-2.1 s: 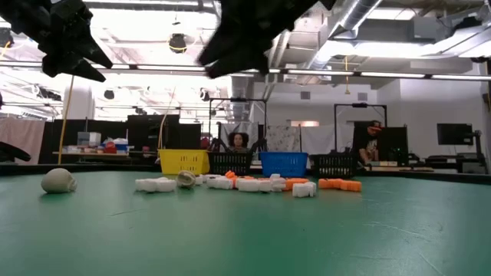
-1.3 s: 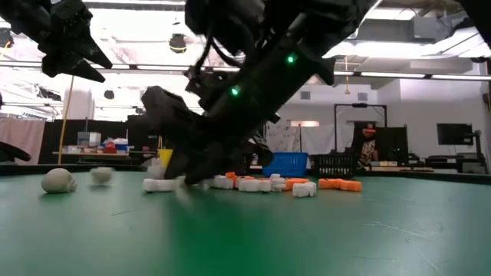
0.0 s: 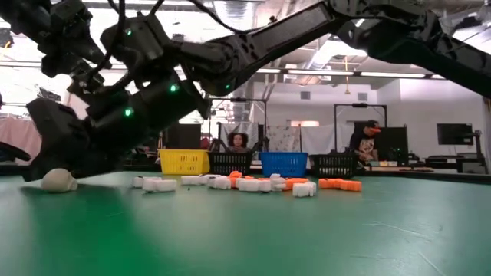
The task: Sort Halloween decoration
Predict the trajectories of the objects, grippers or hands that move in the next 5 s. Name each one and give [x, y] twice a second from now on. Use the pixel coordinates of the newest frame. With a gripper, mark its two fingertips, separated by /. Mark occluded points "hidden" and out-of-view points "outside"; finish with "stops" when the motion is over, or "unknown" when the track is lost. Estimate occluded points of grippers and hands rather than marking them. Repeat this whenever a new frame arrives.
robot's right gripper: [26, 171]/[58, 174] [52, 192]/[65, 192] [110, 102]/[118, 105] [252, 96]/[254, 97] [318, 132]/[321, 132] [323, 151]/[332, 150] [256, 97]/[263, 110] [182, 40]/[194, 59] [73, 56]/[100, 78] outside/[38, 110] [2, 147]/[45, 153]

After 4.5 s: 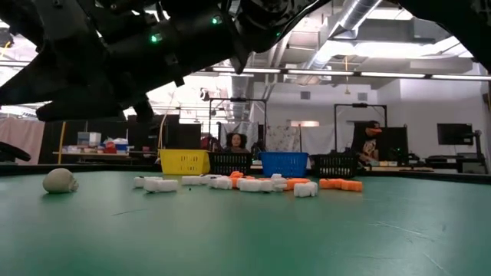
robot's right gripper: outside/[38, 110] [2, 147]/[45, 153] [11, 223]/[55, 219] [31, 230]/[49, 227] [37, 181]/[54, 185] [104, 115]/[114, 119] [193, 91]/[197, 92] [277, 107]/[280, 108] [324, 142]/[329, 143] [313, 140]/[325, 142] [279, 117]/[280, 118]

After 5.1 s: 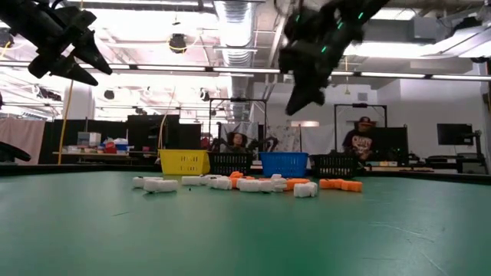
flat orange decoration: [350, 186] [350, 186] [350, 186] [347, 178] [334, 140] [302, 123] [292, 137] hidden hidden hidden hidden
robot's right gripper: [285, 114]/[285, 114] [340, 121]/[343, 123] [340, 171]/[352, 173] [343, 207]/[352, 205] [324, 144]/[327, 146] [297, 120]/[299, 120] [286, 137]/[291, 139] [271, 125]/[280, 132] [323, 113]/[317, 123] [328, 175]/[317, 176] [328, 204]/[323, 202]

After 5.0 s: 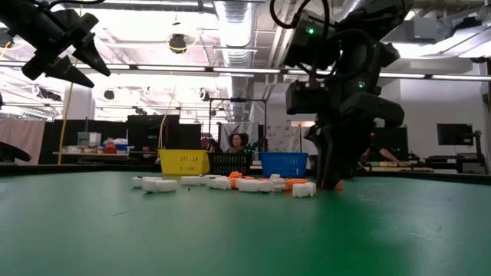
flat orange decoration: [332, 185] [302, 146] [289, 109] [292, 135] hidden hidden hidden hidden hidden hidden hidden
flat orange decoration: [291, 182] [291, 182] [291, 182] [291, 182] [291, 182] [291, 182] [291, 182] [291, 182] [291, 180] [290, 166] [289, 125]
robot's right gripper: [328, 204]/[323, 202] [299, 168]/[299, 168] [281, 107]/[282, 107] [284, 133]/[287, 134] [277, 136]/[286, 138] [266, 120]/[267, 130] [274, 135]/[279, 137] [267, 170]/[275, 171] [277, 194]/[284, 193] [275, 159]/[277, 159] [286, 120]/[288, 121]

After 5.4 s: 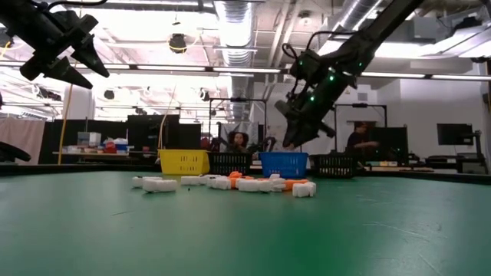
robot's right gripper: [283, 146]/[289, 148] [264, 114]/[273, 123] [243, 129]/[247, 135] [239, 186]/[244, 188] [244, 190]/[246, 190] [246, 129]/[247, 130] [279, 122]/[282, 122] [278, 144]/[287, 147] [244, 122]/[250, 130] [268, 143]/[270, 151] [288, 162]/[290, 165]

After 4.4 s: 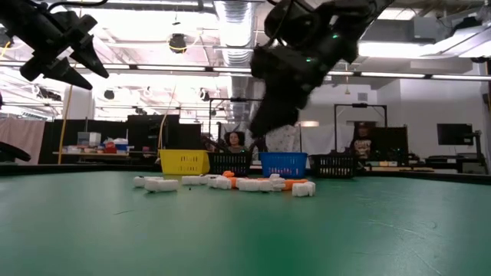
robot's right gripper: [244, 126]/[248, 135] [288, 156]/[289, 160] [281, 179]/[284, 183] [288, 183]/[289, 185] [290, 179]/[290, 179] [301, 171]/[302, 172] [290, 179]/[293, 184] [293, 181]/[295, 184] [293, 181]/[293, 181] [285, 146]/[285, 146] [298, 182]/[303, 188]

